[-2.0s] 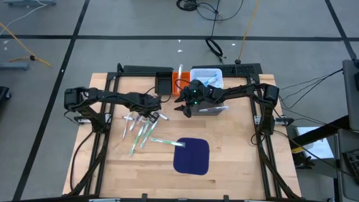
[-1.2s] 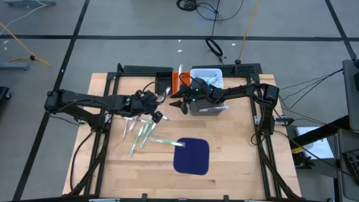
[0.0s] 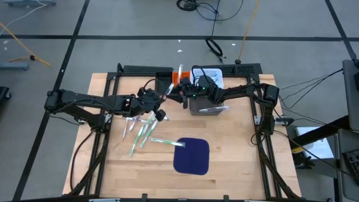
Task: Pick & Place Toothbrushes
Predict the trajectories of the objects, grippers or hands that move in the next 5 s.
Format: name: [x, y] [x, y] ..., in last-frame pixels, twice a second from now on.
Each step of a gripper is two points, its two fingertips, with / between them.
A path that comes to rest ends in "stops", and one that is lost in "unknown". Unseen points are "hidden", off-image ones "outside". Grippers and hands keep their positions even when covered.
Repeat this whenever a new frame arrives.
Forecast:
pink wrapped toothbrush: [166, 95] [166, 95] [170, 89] [175, 85] [180, 81] [184, 79] [185, 80] stops
robot's left gripper: [164, 100]/[164, 100] [164, 100]/[164, 100] [161, 99]/[163, 102] [159, 100]/[162, 103] [159, 100]/[162, 103] [159, 100]/[162, 103] [159, 100]/[162, 103] [159, 100]/[162, 104] [153, 113]/[156, 116] [149, 119]/[152, 121] [150, 120]/[153, 122]
robot's right gripper: [166, 95]/[166, 92] [166, 93]/[166, 93] [170, 85]/[170, 85] [180, 74]/[180, 74] [184, 73]/[184, 73] [183, 75]/[184, 74] [183, 72]/[186, 69] [185, 67]/[187, 65] [182, 91]/[183, 87] [183, 94]/[183, 90] [183, 95]/[183, 90]

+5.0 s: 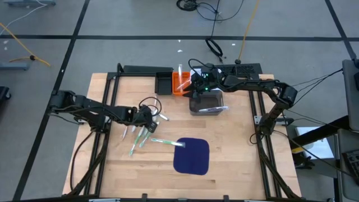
green wrapped toothbrush: [149, 123] [154, 118] [157, 102] [160, 84] [163, 76] [165, 77] stops
robot's left gripper: [150, 120]/[153, 122] [154, 119]/[155, 119] [159, 102]/[159, 102] [161, 81]/[161, 81] [164, 72]/[164, 72] [163, 74]/[164, 74] [165, 77]/[168, 78] [156, 100]/[159, 103] [156, 103]/[159, 105] [155, 106]/[159, 108] [154, 108]/[158, 110]
robot's right gripper: [183, 95]/[183, 90] [184, 102]/[185, 98] [186, 118]/[186, 113] [185, 121]/[185, 117] stops

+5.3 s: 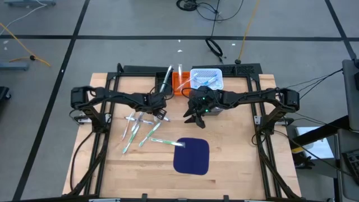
pink wrapped toothbrush: [155, 107] [155, 108] [154, 104] [165, 98] [170, 97] [173, 98] [174, 96] [179, 90] [184, 84] [189, 78] [190, 77]
robot's left gripper: [153, 108]/[157, 110] [155, 109]/[156, 110] [149, 106]/[149, 106] [163, 103]/[164, 103] [167, 103]/[167, 103] [171, 104]/[171, 104] [171, 103]/[172, 104] [163, 102]/[164, 103] stops
robot's right gripper: [184, 122]/[183, 117] [184, 122]/[184, 117] [184, 121]/[183, 116] [176, 107]/[176, 102] [174, 99]/[175, 94] [174, 96]/[175, 91] [175, 92]/[175, 92] [185, 73]/[185, 73] [190, 68]/[191, 67] [189, 71]/[189, 71] [188, 70]/[192, 67]

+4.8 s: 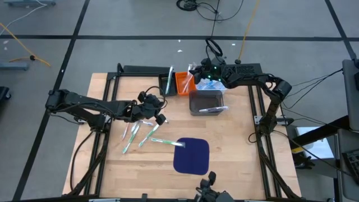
purple wrapped toothbrush: [156, 114] [156, 114] [156, 114] [156, 114] [156, 114] [156, 114] [158, 114] [162, 112] [172, 109] [179, 108] [180, 109]
green wrapped toothbrush: [132, 138] [132, 138] [132, 138] [132, 138] [132, 138] [132, 138] [131, 140] [130, 144] stops
robot's left gripper: [163, 103]/[164, 103] [163, 103]/[164, 103] [163, 103]/[164, 104] [160, 111]/[161, 112] [154, 112]/[155, 113] [153, 111]/[153, 117] [154, 115]/[154, 116] [155, 114]/[155, 115] [169, 110]/[169, 110] [179, 109]/[179, 109] [180, 111]/[180, 111]
robot's right gripper: [189, 70]/[191, 68] [187, 67]/[192, 63] [187, 68]/[190, 63] [185, 104]/[185, 97] [186, 127]/[184, 119] [186, 129]/[184, 121] [186, 130]/[184, 121] [187, 127]/[186, 119] [189, 124]/[188, 116] [184, 118]/[184, 109] [182, 109]/[182, 106]

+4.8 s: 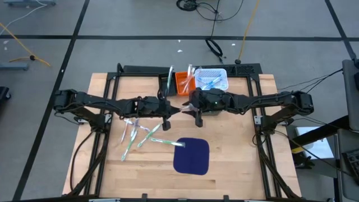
purple wrapped toothbrush: [180, 109] [180, 109] [192, 105] [204, 102] stops
green wrapped toothbrush: [168, 142] [168, 142] [168, 142] [168, 142] [168, 142] [168, 142] [168, 142] [168, 142] [168, 140] [176, 127] [183, 115]
robot's left gripper: [180, 111]/[180, 111] [180, 111]/[180, 112] [172, 108]/[174, 113] [166, 118]/[167, 123] [165, 126]/[166, 131] [165, 126]/[166, 131] [165, 137]/[165, 142] [163, 140]/[163, 144] [163, 141]/[163, 142] [173, 126]/[173, 126] [182, 114]/[182, 114]
robot's right gripper: [183, 112]/[183, 105] [182, 108]/[182, 107] [192, 105]/[193, 104] [206, 99]/[206, 99] [207, 100]/[208, 99] [206, 98]/[210, 93] [208, 97]/[212, 89] [207, 105]/[209, 97] [207, 105]/[209, 97] [206, 110]/[208, 102] [204, 111]/[205, 102]

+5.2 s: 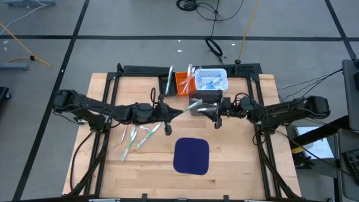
green wrapped toothbrush: [186, 109] [188, 109] [190, 108] [182, 101] [177, 98] [174, 93] [167, 82] [165, 77] [168, 78] [172, 79] [172, 80]
robot's left gripper: [183, 112]/[183, 112] [185, 112]/[185, 112] [183, 107]/[183, 107] [181, 100]/[183, 104] [180, 96]/[182, 100] [180, 95]/[180, 95] [170, 80]/[170, 80] [164, 76]/[164, 76] [166, 80]/[167, 81] [165, 80]/[169, 82] [161, 94]/[164, 98]
robot's right gripper: [200, 110]/[201, 101] [192, 110]/[192, 103] [192, 104]/[192, 104] [186, 97]/[186, 97] [178, 96]/[178, 96] [179, 95]/[180, 92] [188, 105]/[189, 96] [189, 110]/[189, 102] stops

